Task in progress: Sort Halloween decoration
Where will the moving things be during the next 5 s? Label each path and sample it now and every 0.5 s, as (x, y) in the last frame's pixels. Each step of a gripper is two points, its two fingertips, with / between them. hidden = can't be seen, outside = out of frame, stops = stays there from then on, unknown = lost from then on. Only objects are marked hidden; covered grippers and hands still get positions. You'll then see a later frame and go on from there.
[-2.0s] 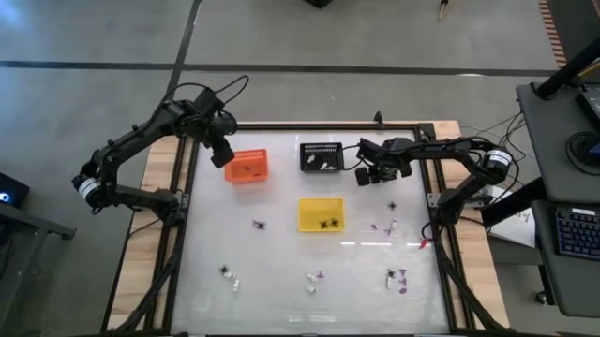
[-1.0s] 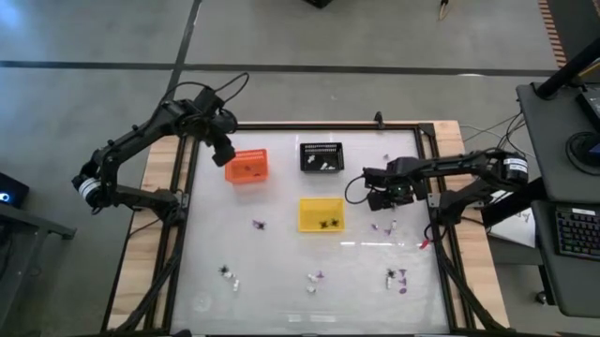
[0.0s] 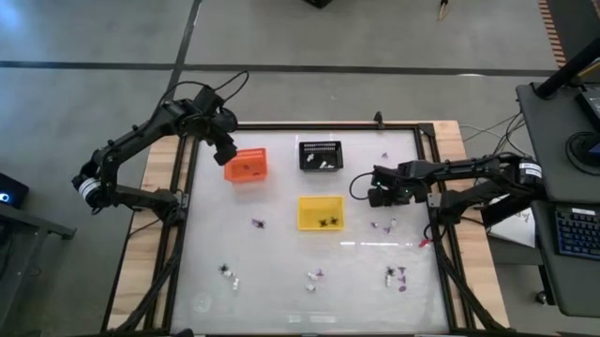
black toy spider: hidden hidden hidden (390, 191) hidden hidden hidden (332, 211) stops
robot's left gripper: (234, 142)/(236, 148) (234, 142)/(236, 148) (233, 143)/(235, 149) (234, 142)/(236, 148) (234, 141)/(237, 147) (232, 144)/(234, 150) (230, 149)/(233, 154) (231, 184)/(233, 189) (226, 225)/(229, 231) (224, 245)/(229, 250) (231, 263)/(237, 267)
robot's right gripper: (391, 204)/(395, 204) (392, 204)/(392, 204) (383, 197)/(383, 197) (345, 193)/(345, 193) (327, 209)/(327, 209) (327, 211)/(327, 210) (330, 208)/(334, 204) (339, 191)/(344, 186) (346, 178)/(351, 173) stops

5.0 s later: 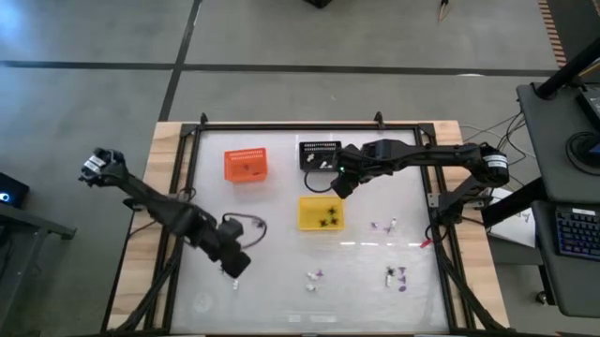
robot's left gripper: (232, 260)/(237, 265) (231, 276)/(238, 280) (233, 283)/(241, 286) (232, 285)/(238, 288) (237, 289)/(237, 290) (253, 270)/(253, 270) (272, 217)/(272, 218) (280, 172)/(280, 173) (291, 146)/(291, 146) (303, 142)/(303, 142) (309, 151)/(309, 153)
robot's right gripper: (348, 179)/(354, 174) (351, 184)/(356, 179) (355, 189)/(360, 183) (356, 189)/(360, 183) (356, 189)/(360, 183) (356, 189)/(360, 183) (355, 184)/(359, 178) (350, 183)/(355, 178) (347, 181)/(353, 177) stops

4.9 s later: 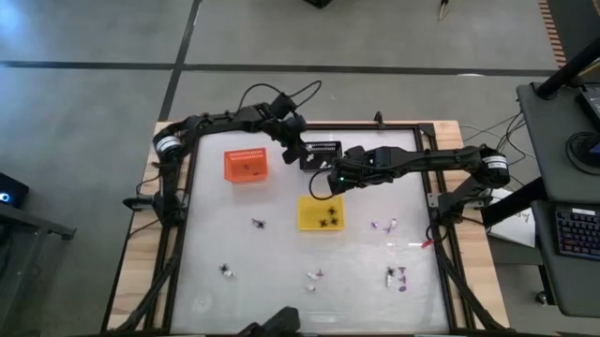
robot's left gripper: (308, 150)/(309, 152) (307, 151)/(308, 154) (294, 158)/(294, 161) (288, 151)/(287, 154) (277, 146)/(277, 149) (276, 146)/(276, 149) (267, 149)/(268, 152) (258, 146)/(259, 149) (243, 142)/(244, 146) (232, 146)/(233, 150) (231, 153)/(232, 157)
robot's right gripper: (347, 178)/(354, 176) (348, 178)/(354, 176) (365, 202)/(372, 200) (371, 223)/(377, 220) (372, 225)/(377, 221) (374, 225)/(376, 223) (373, 224)/(373, 224) (357, 210)/(357, 210) (318, 186)/(318, 186) (290, 172)/(290, 172) (264, 165)/(264, 165)

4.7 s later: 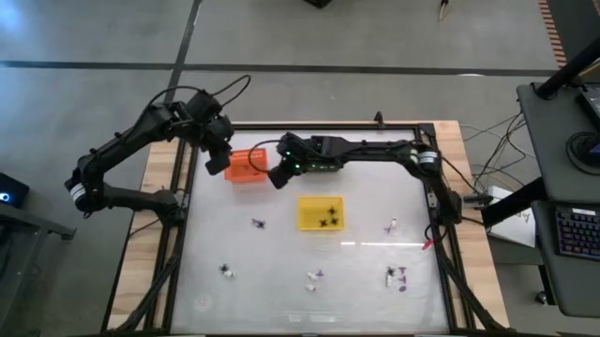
robot's left gripper: (231, 150)/(232, 154) (230, 154)/(231, 158) (231, 153)/(232, 157) (231, 153)/(232, 157) (228, 159)/(229, 163) (229, 165)/(230, 169) stops
robot's right gripper: (279, 170)/(279, 170) (261, 163)/(261, 163) (261, 161)/(261, 161) (257, 160)/(260, 158) (288, 163)/(291, 158) (325, 167)/(329, 162) (355, 183)/(359, 180) (381, 201)/(386, 200) (386, 215)/(391, 215) (393, 220)/(398, 219) (390, 222)/(393, 222)

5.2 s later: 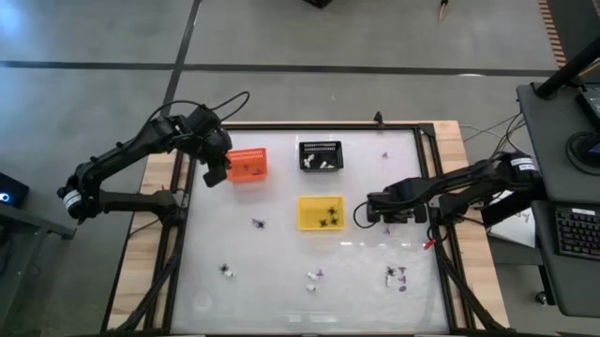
robot's left gripper: (231, 164)/(231, 167) (229, 165)/(230, 168) (226, 168)/(227, 171) (226, 168)/(227, 171) (226, 168)/(227, 172) (222, 186)/(223, 189) (243, 211)/(243, 214) (269, 231)/(268, 235) (294, 239)/(294, 245) (300, 258)/(298, 265) (310, 271)/(308, 278)
robot's right gripper: (390, 222)/(390, 222) (366, 195)/(366, 195) (340, 148)/(340, 148) (326, 149)/(326, 149) (324, 150)/(331, 148) (339, 147)/(347, 144) (352, 146)/(360, 142) (359, 145)/(367, 140) (364, 152)/(372, 147) (364, 156)/(372, 151) (363, 159)/(371, 154)

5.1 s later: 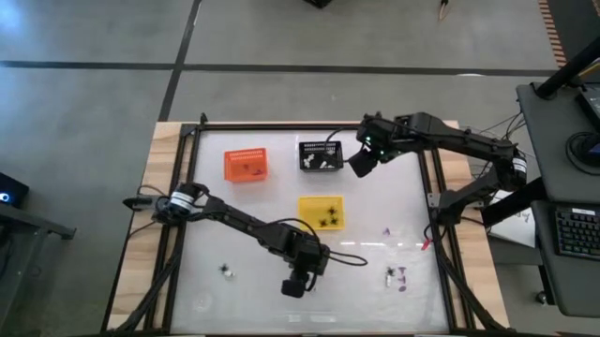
white toy ghost: (312, 276) (312, 276) (311, 275) (309, 272) (307, 269) (303, 242) (300, 198) (301, 174) (304, 155) (307, 151) (310, 150)
robot's left gripper: (312, 272)/(309, 279) (312, 272)/(310, 279) (313, 274)/(311, 280) (313, 277)/(311, 280) (303, 273)/(303, 273) (291, 252)/(291, 252) (293, 204)/(293, 204) (296, 162)/(296, 162) (301, 146)/(301, 146) (305, 150)/(305, 150) (308, 148)/(308, 149)
robot's right gripper: (363, 160)/(370, 155) (361, 164)/(369, 159) (361, 164)/(369, 159) (361, 164)/(369, 158) (361, 163)/(369, 157) (362, 163)/(369, 157) (364, 166)/(372, 160) (364, 165)/(372, 161) (361, 177)/(370, 174) (361, 197)/(371, 194) (362, 221)/(372, 218)

